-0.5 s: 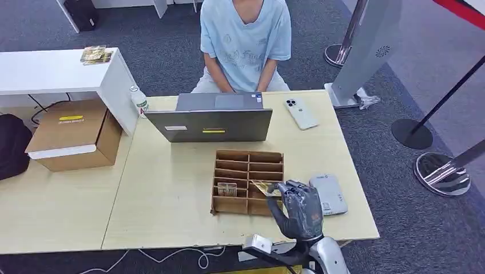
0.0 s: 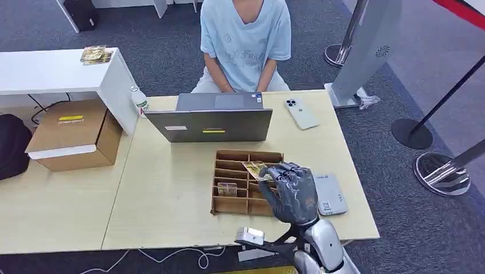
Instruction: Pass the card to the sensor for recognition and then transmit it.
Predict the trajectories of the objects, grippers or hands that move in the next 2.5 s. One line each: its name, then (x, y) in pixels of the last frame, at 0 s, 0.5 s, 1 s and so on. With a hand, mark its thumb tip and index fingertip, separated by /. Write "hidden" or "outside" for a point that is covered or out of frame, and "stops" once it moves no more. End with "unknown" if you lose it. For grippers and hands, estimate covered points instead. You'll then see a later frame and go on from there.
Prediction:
small gold card: (257, 170) (252, 130) (247, 90) (243, 66) (239, 54) (251, 61)
five-fingered robot hand: (262, 182)/(261, 173) (257, 139)/(255, 131) (251, 97)/(249, 89) (245, 72)/(242, 63) (238, 58)/(235, 49) (250, 64)/(247, 55)

